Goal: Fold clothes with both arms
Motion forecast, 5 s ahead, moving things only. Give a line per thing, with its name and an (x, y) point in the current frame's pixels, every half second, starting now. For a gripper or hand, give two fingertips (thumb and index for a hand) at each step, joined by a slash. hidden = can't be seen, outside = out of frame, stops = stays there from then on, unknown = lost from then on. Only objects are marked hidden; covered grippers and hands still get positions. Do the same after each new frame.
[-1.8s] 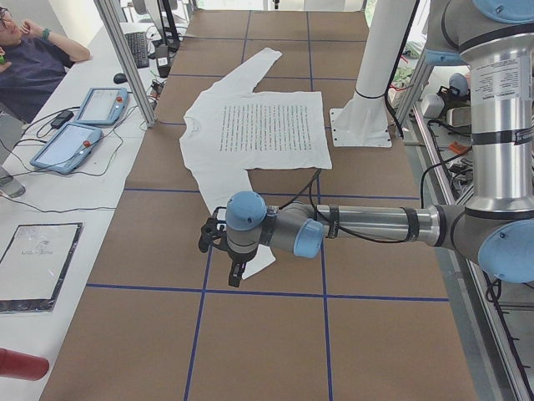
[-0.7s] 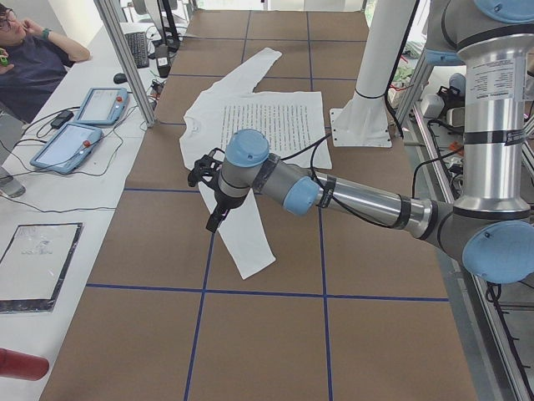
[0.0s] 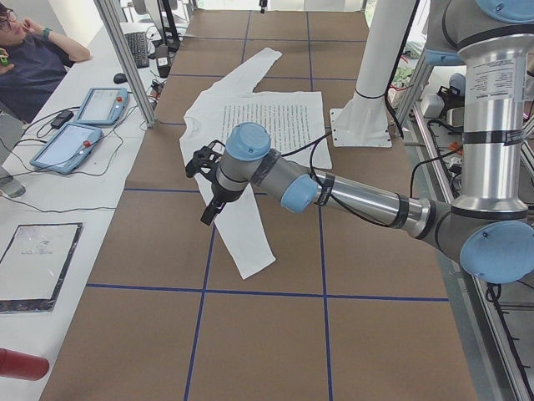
robot's left gripper: (208, 221)/(226, 198) (211, 223)/(228, 200) (213, 224)/(230, 202) (213, 224)/(230, 202) (213, 225)/(230, 202) (213, 225)/(230, 202) (213, 227)/(230, 204) stops
robot's right gripper: (263, 15)/(261, 9) (270, 35)/(270, 29) (273, 50)/(274, 44) (276, 55)/(276, 50) (277, 56)/(277, 51) (277, 55)/(277, 55) (271, 49)/(271, 49) (248, 42)/(248, 42) (227, 50)/(227, 50) (214, 73)/(214, 73) (219, 105)/(219, 105)

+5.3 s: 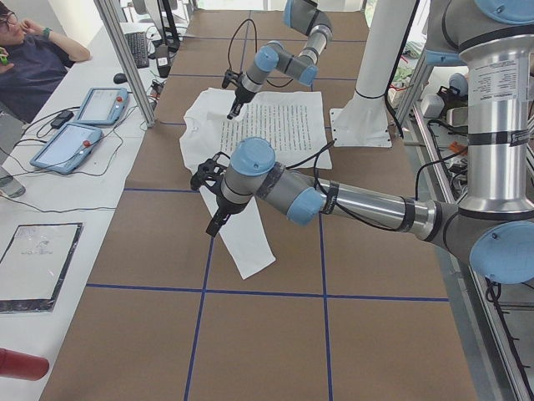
robot's left gripper: (213, 231)/(230, 208) (213, 231)/(229, 207) (204, 218)/(222, 196) (212, 216)/(228, 194) (227, 238)/(237, 216) (244, 264)/(253, 242) (261, 268)/(270, 246) (264, 266)/(273, 248) (269, 259)/(269, 257) (261, 244)/(261, 244) (226, 205)/(226, 205)
robot's right gripper: (229, 118)/(229, 118) (231, 128)/(233, 121) (214, 113)/(220, 101) (205, 74)/(209, 65) (213, 34)/(212, 26) (224, 20)/(223, 12) (226, 19)/(225, 11) stops

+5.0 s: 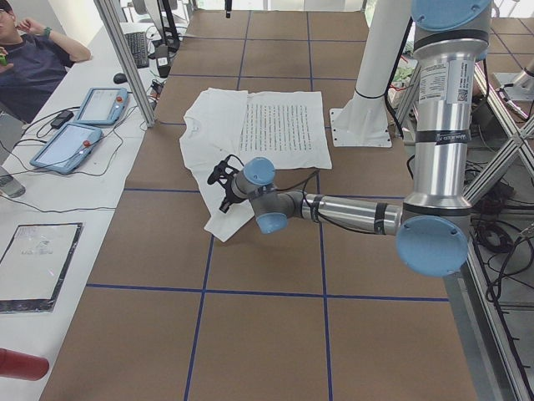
white long-sleeved printed shirt: (248, 144) (249, 139) (251, 135) (252, 132) stops
robot's left gripper: (224, 202)/(224, 202) (206, 156)/(206, 156) (211, 111)/(211, 111) (222, 89)/(222, 89) (247, 90)/(247, 90) (257, 91)/(257, 89) (249, 98)/(254, 85) (230, 113)/(240, 99) (214, 127)/(230, 115) stops
robot's right gripper: (229, 19)/(227, 12) (230, 20)/(229, 12) (230, 20)/(229, 12) (230, 20)/(229, 12) (231, 20)/(230, 12) (232, 20)/(231, 12) (231, 23)/(230, 15) (228, 44)/(228, 36) (237, 77)/(238, 67) (238, 101)/(241, 88) (238, 115)/(241, 101)

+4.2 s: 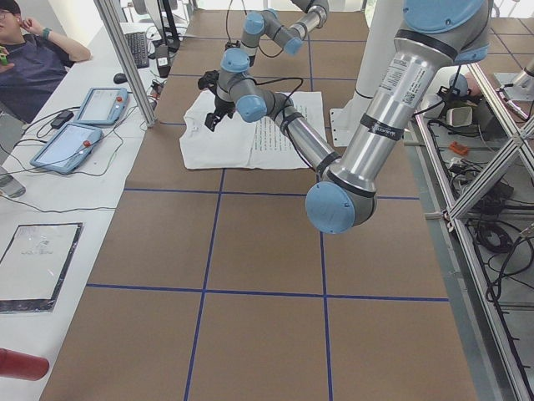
hand on the right: (25, 30)/(22, 23) (25, 30)/(21, 23) (25, 31)/(21, 23) (25, 31)/(21, 23) (25, 31)/(21, 23) (25, 31)/(21, 23) (26, 28)/(21, 19) (27, 21)/(20, 13) (28, 15)/(20, 6) (34, 10)/(28, 2) (33, 14)/(28, 6)
robot's left gripper: (212, 130)/(229, 118) (212, 131)/(229, 119) (213, 130)/(230, 118) (213, 130)/(230, 118) (214, 132)/(231, 120) (215, 132)/(231, 120) (215, 133)/(232, 121) (215, 133)/(232, 121) (215, 133)/(232, 121) (221, 131)/(236, 117) (263, 137)/(270, 119)
robot's right gripper: (240, 88)/(242, 77) (237, 109)/(240, 96) (241, 118)/(243, 103) (240, 118)/(243, 103) (239, 118)/(242, 103) (239, 118)/(241, 103) (240, 115)/(241, 99) (240, 100)/(238, 84) (231, 88)/(228, 72) (239, 77)/(237, 64) (267, 64)/(267, 54)

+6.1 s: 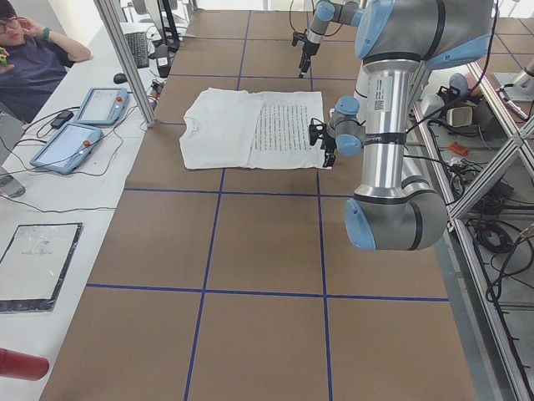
robot's left gripper: (324, 166)/(322, 149) (326, 171)/(325, 158) (331, 171)/(330, 161) (330, 167)/(330, 163) (329, 160)/(329, 160) (327, 149)/(327, 148) (322, 147)/(322, 146) stops
robot's right gripper: (300, 78)/(300, 70) (301, 79)/(301, 70) (301, 79)/(301, 70) (302, 79)/(301, 70) (302, 79)/(302, 70) (308, 82)/(309, 74) (315, 88)/(315, 82) (317, 93)/(317, 86) (318, 96)/(318, 91) stops

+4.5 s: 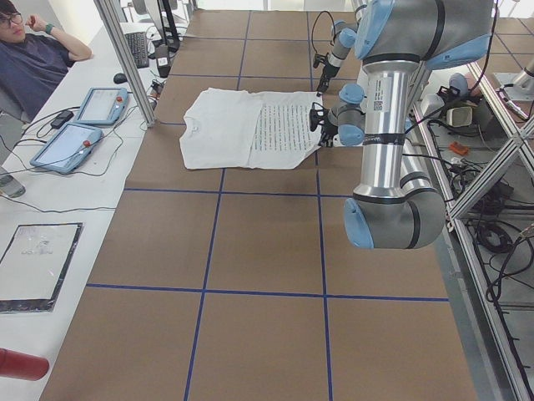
hand on the right: (30, 27)/(26, 21) (31, 27)/(27, 22) (33, 26)/(29, 21) (36, 25)/(33, 19) (39, 24)/(36, 17) (43, 23)/(39, 16) (43, 22)/(39, 15) (40, 20)/(36, 14) (38, 19)/(33, 13) (37, 16)/(32, 12) (36, 14)/(30, 9)
robot's left gripper: (320, 145)/(320, 145) (320, 145)/(320, 144) (322, 136)/(322, 136) (338, 109)/(338, 108) (305, 103)/(305, 102) (259, 111)/(259, 110) (238, 119)/(238, 119) (223, 135)/(223, 135) (217, 145)/(217, 145) (216, 146)/(217, 145) (218, 147)/(223, 137)
robot's right gripper: (318, 97)/(318, 92) (317, 96)/(317, 94) (317, 84)/(317, 84) (325, 52)/(325, 51) (305, 46)/(305, 46) (275, 46)/(275, 46) (250, 57)/(250, 57) (232, 72)/(232, 71) (227, 78)/(228, 77) (226, 78)/(227, 76) (224, 80)/(226, 71)

